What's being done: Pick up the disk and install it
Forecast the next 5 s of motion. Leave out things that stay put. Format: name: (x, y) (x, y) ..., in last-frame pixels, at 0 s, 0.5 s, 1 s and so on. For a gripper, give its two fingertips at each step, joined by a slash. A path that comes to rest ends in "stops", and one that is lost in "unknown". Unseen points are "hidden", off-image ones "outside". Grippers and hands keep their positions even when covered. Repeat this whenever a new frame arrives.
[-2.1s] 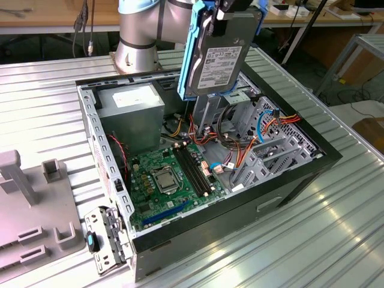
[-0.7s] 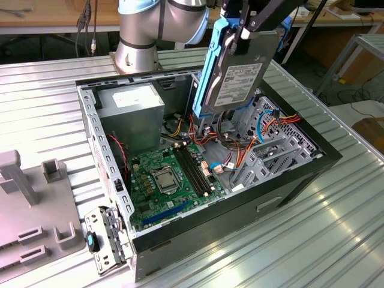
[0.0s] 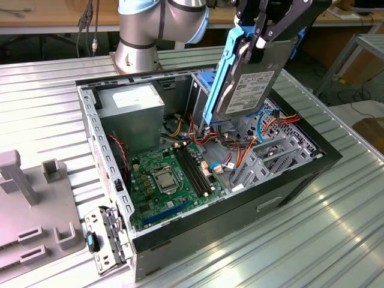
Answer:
hard drive in blue caddy: (250, 73) (259, 72) (266, 73) (271, 75) (279, 78) (287, 77) (291, 80) (294, 82) (296, 85) (296, 86) (296, 88)
gripper: (244, 49)/(255, 60) (254, 48)/(265, 59) (261, 47)/(273, 59) (269, 51)/(281, 63) (277, 54)/(290, 65) (286, 53)/(299, 64) (293, 55)/(305, 65) (297, 59)/(310, 70) (299, 61)/(311, 72) (299, 62)/(311, 73) (298, 64)/(310, 75)

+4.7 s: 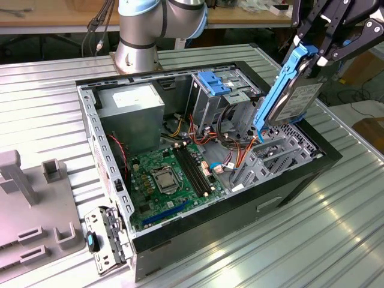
hard drive in blue caddy: (296, 86) (296, 90) (296, 94) (298, 99) (298, 101) (298, 103) (297, 106) (296, 113) (295, 116) stops
gripper: (299, 63)/(311, 74) (298, 65)/(310, 76) (298, 68)/(310, 79) (301, 74)/(313, 85) (301, 77)/(313, 88) (300, 78)/(312, 89) (301, 81)/(313, 93) (300, 91)/(312, 103) (299, 95)/(310, 106) stops

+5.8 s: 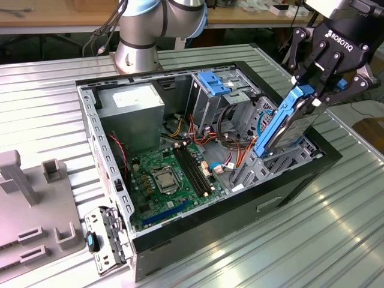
gripper: (296, 98)/(307, 109) (295, 99)/(306, 110) (294, 101)/(305, 112) (294, 102)/(304, 113) (292, 104)/(303, 115) stops

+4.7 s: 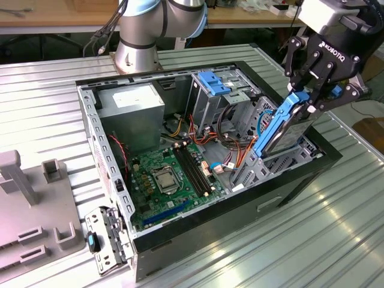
hard drive in blue caddy: (288, 125) (288, 126) (287, 127) (286, 128) (285, 130) (284, 131) (283, 132) (282, 134) (281, 135) (280, 136) (279, 137)
gripper: (291, 102)/(301, 113) (291, 104)/(301, 115) (290, 105)/(300, 116) (289, 107)/(299, 118) (288, 108)/(298, 119) (287, 110)/(297, 121) (286, 111)/(296, 122) (285, 113)/(294, 124) (284, 115)/(293, 126) (283, 116)/(292, 127) (282, 118)/(291, 129)

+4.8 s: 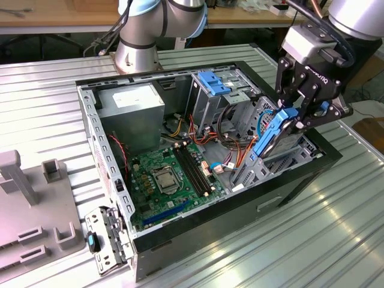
hard drive in blue caddy: (280, 137) (279, 138) (277, 140) (276, 141) (276, 142) (275, 143) (274, 144) (273, 145) (273, 147) (272, 148) (268, 153)
gripper: (282, 117)/(291, 128) (281, 119)/(290, 130) (280, 121)/(289, 132) (279, 122)/(288, 133) (278, 124)/(287, 135) (277, 125)/(286, 136) (276, 126)/(285, 137) (275, 128)/(284, 138) (275, 129)/(283, 139) stops

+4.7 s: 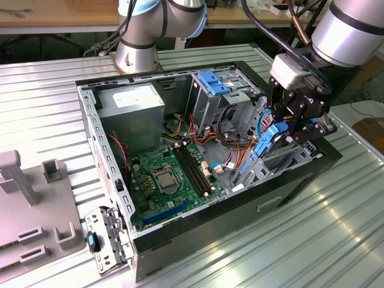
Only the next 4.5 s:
hard drive in blue caddy: (272, 148) (266, 157) (263, 162) stops
gripper: (274, 130)/(283, 141) (273, 129)/(284, 143) (274, 130)/(284, 143) (278, 134)/(281, 138) (285, 134)/(285, 134) (290, 133)/(290, 133) (290, 133)/(290, 133) (290, 133)/(290, 133) (293, 132)/(293, 132) (297, 130)/(298, 130)

